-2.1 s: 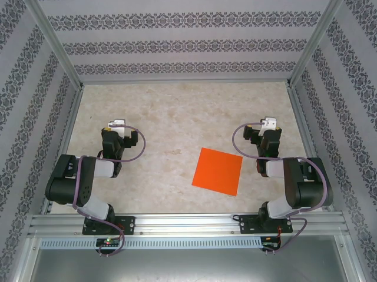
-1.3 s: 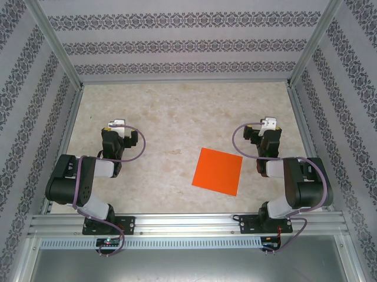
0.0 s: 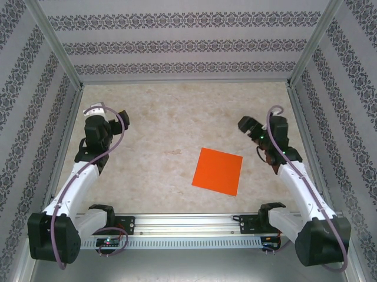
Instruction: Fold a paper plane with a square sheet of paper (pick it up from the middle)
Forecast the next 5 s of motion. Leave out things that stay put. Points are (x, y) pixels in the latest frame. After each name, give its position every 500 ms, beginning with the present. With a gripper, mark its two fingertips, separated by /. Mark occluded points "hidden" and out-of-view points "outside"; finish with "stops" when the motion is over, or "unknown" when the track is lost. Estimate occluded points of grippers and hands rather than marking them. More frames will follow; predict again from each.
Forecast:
orange square paper sheet: (217, 171) (217, 171) (216, 170) (210, 168) (201, 164) (200, 163) (198, 161) (195, 159) stops
robot's left gripper: (101, 120)/(121, 113) (138, 133)/(155, 127) (143, 134)/(160, 129) (138, 135)/(156, 131) (133, 137)/(152, 132) (141, 142)/(158, 136) (141, 139)/(158, 135) (133, 140)/(152, 135) (137, 148)/(154, 141) (151, 152)/(167, 146) (150, 150)/(166, 144)
robot's right gripper: (242, 121)/(256, 131) (197, 139)/(215, 145) (199, 151)/(217, 159) (188, 154)/(205, 160) (177, 149)/(194, 151) (190, 157)/(207, 162) (180, 151)/(197, 154) (182, 146)/(203, 145) (182, 153)/(202, 154) (182, 153)/(201, 156) (182, 155)/(202, 157)

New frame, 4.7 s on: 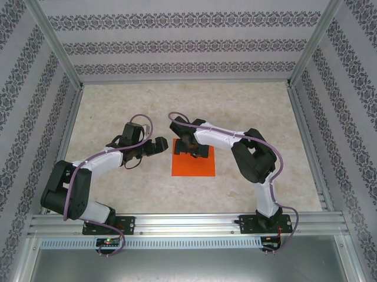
orange square paper sheet: (193, 157) (193, 157) (193, 156) (189, 154) (183, 143) (189, 147) (195, 152) (196, 155) stops
robot's left gripper: (150, 151)/(166, 145) (150, 149)/(166, 144) (151, 148)/(166, 143) (151, 146)/(167, 141) (152, 144)/(168, 139) (163, 144)/(178, 140) (170, 140)/(182, 138) (173, 144)/(183, 142) stops
robot's right gripper: (181, 153)/(201, 156) (182, 155)/(201, 157) (183, 156)/(200, 156) (183, 151)/(193, 152) (182, 139)/(189, 144) (189, 149)/(200, 156) (198, 149)/(211, 157) (198, 153)/(212, 160) stops

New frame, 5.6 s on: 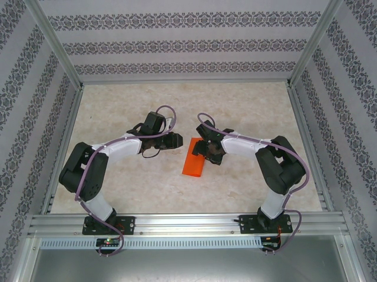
robot's left gripper: (177, 144)/(182, 143) (179, 146)/(181, 145) (187, 153)/(188, 153) (189, 156)/(189, 156) stops
robot's right gripper: (197, 154)/(212, 161) (197, 154)/(212, 161) (197, 154)/(212, 161) (197, 154)/(212, 161) (197, 154)/(212, 161) (199, 149)/(215, 157) (198, 148)/(201, 150) (196, 150)/(199, 153) (202, 147)/(207, 151) (199, 150)/(206, 154) (200, 154)/(207, 158)

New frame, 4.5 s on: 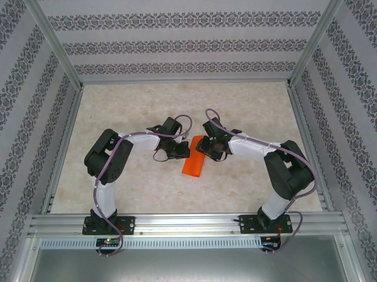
robot's right gripper: (199, 150)/(206, 154) (200, 154)/(207, 158) (200, 154)/(208, 158) (200, 154)/(208, 158) (200, 155)/(208, 159) (200, 155)/(208, 159) (200, 155)/(208, 159) (198, 148)/(209, 154) (198, 148)/(198, 148) (200, 160)/(201, 160) (200, 159)/(202, 161)

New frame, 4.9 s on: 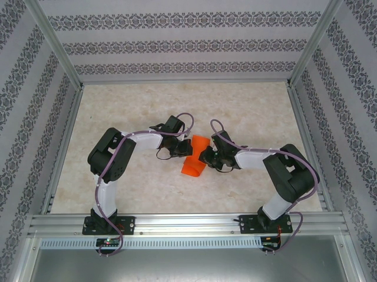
robot's right gripper: (199, 160)/(202, 161) (198, 160)/(200, 161) (198, 163)/(200, 165) (196, 168)/(198, 169) (195, 165)/(197, 167) (196, 172)/(198, 173) (192, 169)/(194, 171) (193, 172)/(196, 173) (195, 177)/(198, 178) (199, 155)/(202, 157) (201, 167)/(204, 168)

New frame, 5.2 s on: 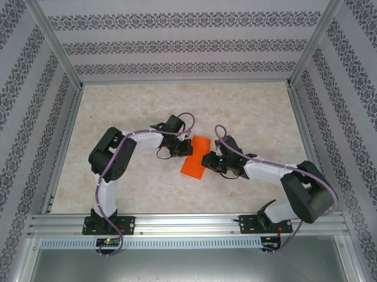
robot's right gripper: (202, 163)/(204, 164) (201, 158)/(203, 160) (198, 148)/(201, 149) (202, 152)/(205, 153) (202, 143)/(205, 145) (203, 142)/(206, 144) (205, 142)/(207, 144) (205, 137)/(208, 139) (207, 139)/(209, 141) (207, 139)/(209, 141) (207, 133)/(210, 136)

